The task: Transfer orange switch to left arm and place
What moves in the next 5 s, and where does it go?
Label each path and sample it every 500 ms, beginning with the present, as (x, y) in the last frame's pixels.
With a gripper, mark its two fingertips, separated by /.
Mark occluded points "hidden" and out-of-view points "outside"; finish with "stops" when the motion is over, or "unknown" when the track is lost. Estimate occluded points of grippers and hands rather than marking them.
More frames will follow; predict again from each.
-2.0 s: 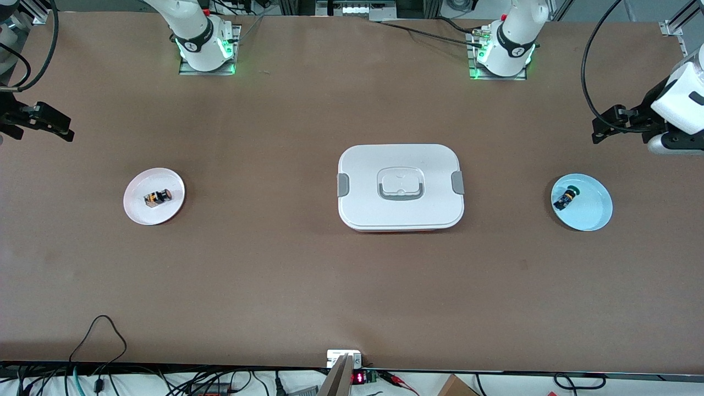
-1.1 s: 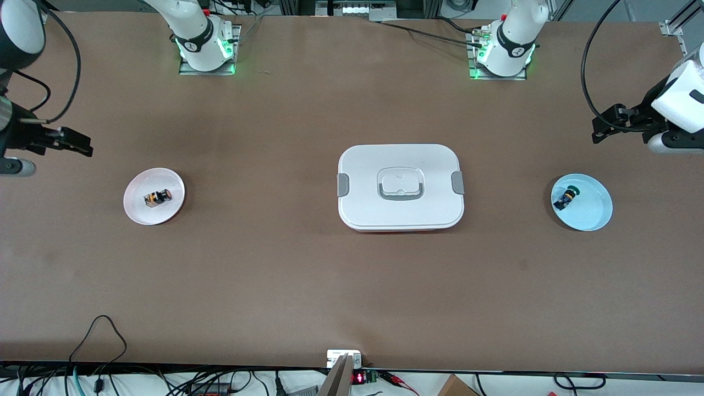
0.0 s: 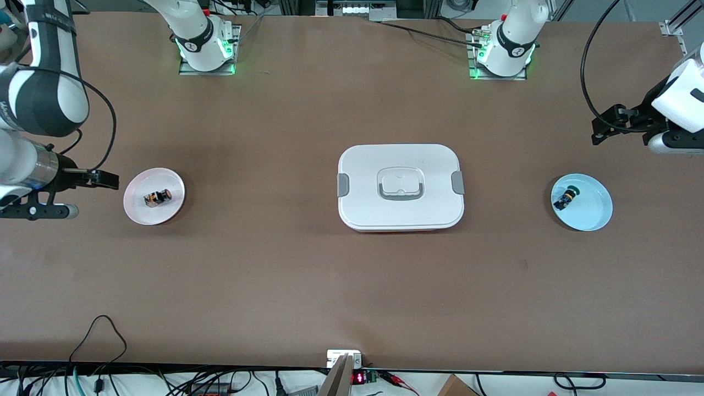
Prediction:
orange and black switch: (157, 198) (157, 198) (157, 198) (157, 198) (157, 198) (157, 198) (157, 198) (157, 198) (151, 197) (137, 196) (148, 198)
robot's right gripper: (76, 184)/(115, 185) (93, 202)/(129, 203) (118, 208)/(151, 203) (131, 205)/(162, 198) (139, 201)/(168, 192) (142, 199)/(170, 190) (142, 197)/(170, 189) (150, 197)/(170, 191) (144, 202)/(165, 196) (122, 200)/(147, 190) (140, 206)/(166, 189)

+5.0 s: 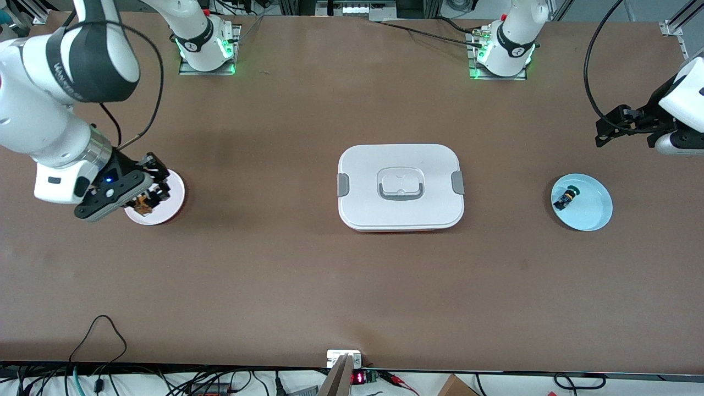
orange and black switch: (148, 198) (212, 179) (274, 161) (331, 153) (384, 148) (403, 139) (410, 134) stops
robot's left gripper: (598, 143)/(646, 144) (591, 142)/(637, 144) (592, 144)/(637, 146) (592, 145)/(639, 147) (596, 147)/(643, 150) (552, 134)/(582, 144) (484, 134)/(488, 144) (415, 133)/(424, 139) (409, 143)/(418, 145) (406, 136)/(414, 138) (407, 127)/(413, 130)
robot's right gripper: (140, 206)/(166, 189) (199, 195)/(222, 169) (276, 182)/(287, 150) (334, 173)/(339, 138) (395, 168)/(398, 134) (410, 157)/(413, 122) (416, 154)/(419, 119) (420, 150)/(422, 115) stops

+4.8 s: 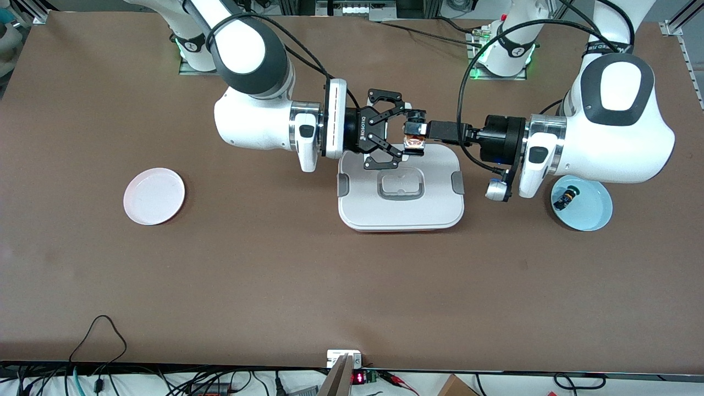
orange and black switch: (415, 132) (416, 132) (426, 134) (470, 136) (489, 139) (508, 144) (523, 152) (537, 157) (555, 161) (575, 170) (598, 184)
robot's left gripper: (407, 128)/(414, 131) (407, 127)/(411, 129) (422, 130)/(425, 131) (467, 132)/(467, 133) (481, 136)/(482, 136) (505, 141)/(506, 141) (515, 149)/(520, 149) (530, 154)/(538, 154) (547, 159)/(557, 159) (568, 167)/(580, 167) (589, 181)/(602, 181)
robot's right gripper: (423, 151)/(426, 116) (424, 151)/(426, 116) (421, 156)/(424, 110) (421, 157)/(423, 109) (407, 172)/(411, 126) (362, 195)/(369, 148) (328, 200)/(332, 152) (303, 200)/(304, 153) (249, 206)/(254, 166) (204, 198)/(220, 173) (148, 167)/(178, 156)

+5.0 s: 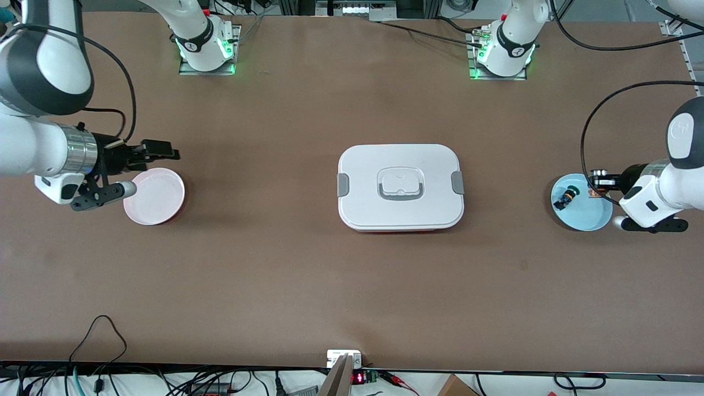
orange and black switch: (598, 184) (616, 190) (610, 191) (601, 192) (597, 195) stops
robot's left gripper: (589, 181)/(602, 181) (610, 188)/(622, 189) (606, 190)/(617, 192) (595, 188)/(605, 190) (591, 193)/(601, 195) (595, 197)/(616, 202) (614, 207)/(647, 215) (618, 214)/(657, 228) (603, 206)/(646, 216) (591, 191)/(636, 200) (586, 179)/(631, 186)
robot's right gripper: (148, 167)/(178, 156) (81, 168)/(121, 159) (63, 170)/(105, 172) (26, 161)/(69, 167) (15, 151)/(59, 155) (28, 151)/(71, 155) (29, 137)/(72, 140) stops

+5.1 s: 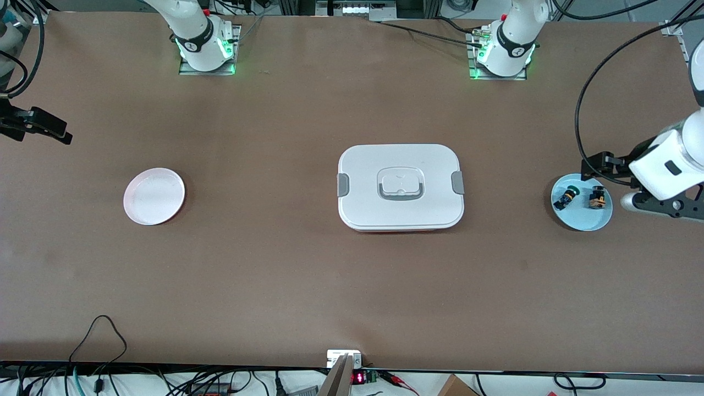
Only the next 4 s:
robot's left gripper: (584, 176)/(629, 183) (576, 161)/(623, 165) (575, 143)/(619, 144) (580, 140)/(621, 139) (582, 141)/(624, 140) (583, 141)/(625, 141) (586, 143)/(628, 142) stops

